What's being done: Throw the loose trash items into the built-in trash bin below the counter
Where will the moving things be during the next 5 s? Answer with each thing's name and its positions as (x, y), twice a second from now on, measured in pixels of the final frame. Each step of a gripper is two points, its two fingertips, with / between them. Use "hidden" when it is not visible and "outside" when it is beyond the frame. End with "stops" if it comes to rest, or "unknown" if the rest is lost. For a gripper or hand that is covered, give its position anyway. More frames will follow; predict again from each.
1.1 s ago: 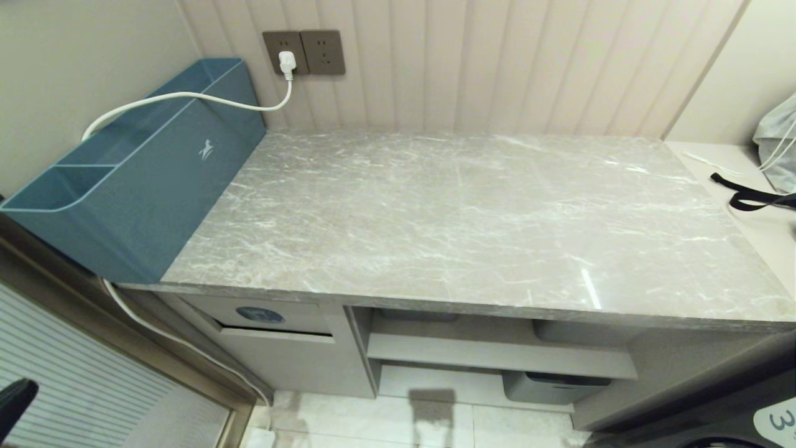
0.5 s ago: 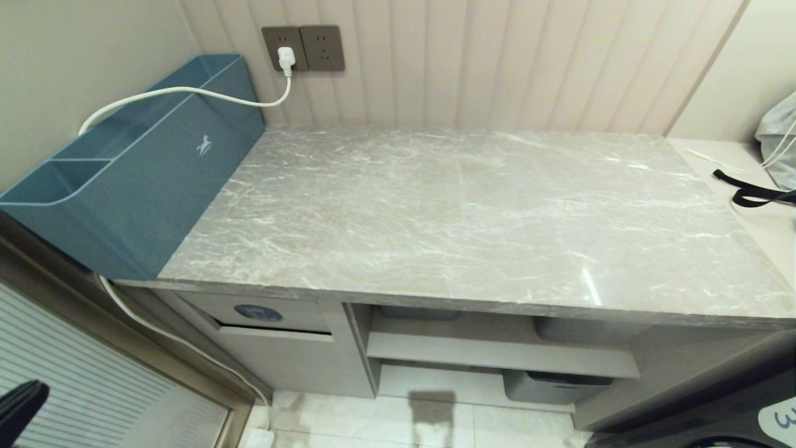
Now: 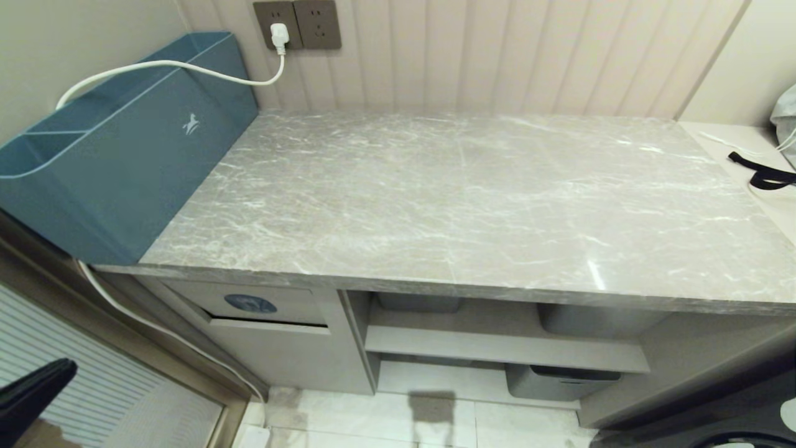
brown cardboard scrap: hidden (77, 434) (117, 393) (145, 341) (172, 296) (207, 261) (221, 246) hidden hidden hidden hidden
bin flap with blue sticker: (251, 302) (235, 284) (213, 259) (187, 230) (171, 210) (166, 202) (162, 185) (159, 180) (161, 193) (162, 205) (164, 209)
robot's left gripper: (64, 361)/(68, 361) (105, 372)/(108, 372) (129, 344)/(131, 341) (121, 298)/(121, 295) (148, 269)/(148, 267) (186, 236)/(186, 234) (214, 206)/(214, 204) (217, 212)/(215, 187) (202, 222)/(198, 180) (163, 244)/(155, 188) (139, 260)/(129, 197)

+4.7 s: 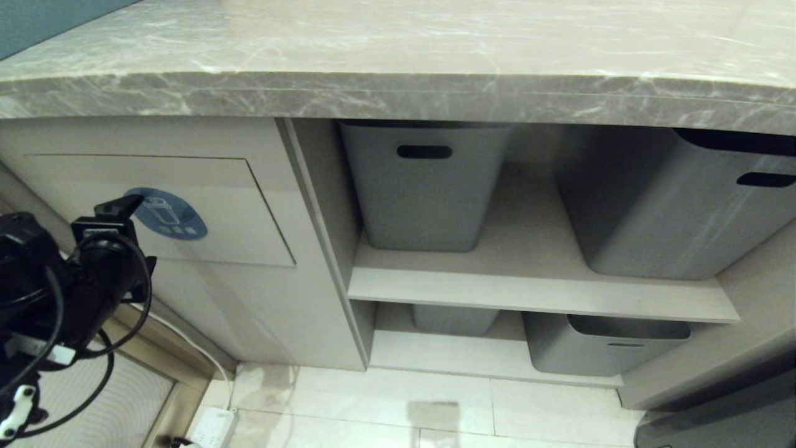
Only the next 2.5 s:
robot's left gripper: (146, 259)/(136, 198) (136, 261)/(125, 196) (78, 292)/(78, 251) (76, 407)/(78, 407) outside outside

